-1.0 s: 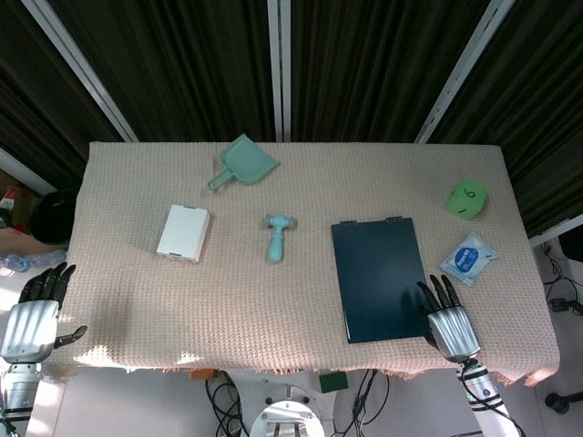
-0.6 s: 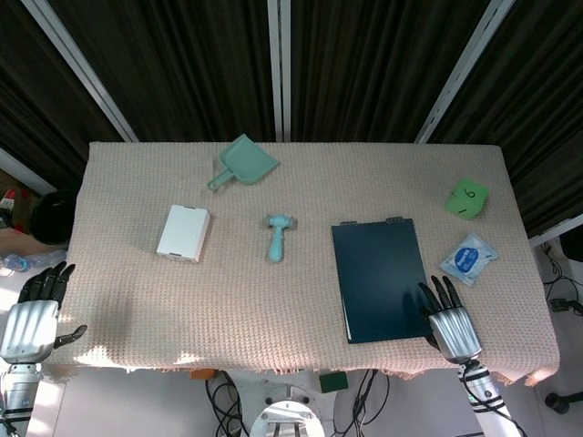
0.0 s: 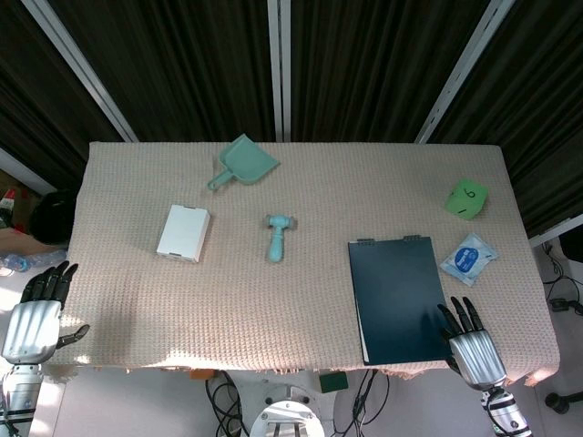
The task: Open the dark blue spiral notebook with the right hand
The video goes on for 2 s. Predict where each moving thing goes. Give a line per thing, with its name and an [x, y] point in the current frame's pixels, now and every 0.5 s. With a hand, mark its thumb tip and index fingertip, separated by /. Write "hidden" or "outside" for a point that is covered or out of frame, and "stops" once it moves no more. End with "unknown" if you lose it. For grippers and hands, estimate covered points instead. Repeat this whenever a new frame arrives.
dark blue spiral notebook: [398, 300] [397, 292] [395, 285] [387, 256] [383, 244]
left hand: [88, 326]/[77, 264] [88, 326]/[77, 264] [84, 328]/[70, 266] [85, 318]/[73, 256] [84, 314]/[72, 252]
right hand: [442, 330]/[439, 305] [445, 299]/[443, 271] [415, 208]/[416, 182] [399, 167]/[404, 134] [388, 165]/[396, 117]

